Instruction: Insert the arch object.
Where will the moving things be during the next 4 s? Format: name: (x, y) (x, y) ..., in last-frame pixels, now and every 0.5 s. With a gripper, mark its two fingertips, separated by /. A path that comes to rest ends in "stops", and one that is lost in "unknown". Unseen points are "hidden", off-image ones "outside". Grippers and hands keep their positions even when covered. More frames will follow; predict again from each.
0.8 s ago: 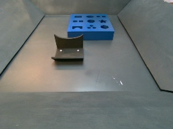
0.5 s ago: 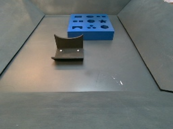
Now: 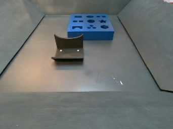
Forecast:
orange arch block: hidden (92, 1) (93, 2) (94, 4) (88, 8) (81, 11) (79, 15) (77, 19) (77, 24)
robot gripper: outside outside outside outside (88, 3)/(88, 2) (81, 8)/(81, 6) (79, 11)/(79, 10) (76, 15)/(77, 14) (77, 21)/(77, 19)

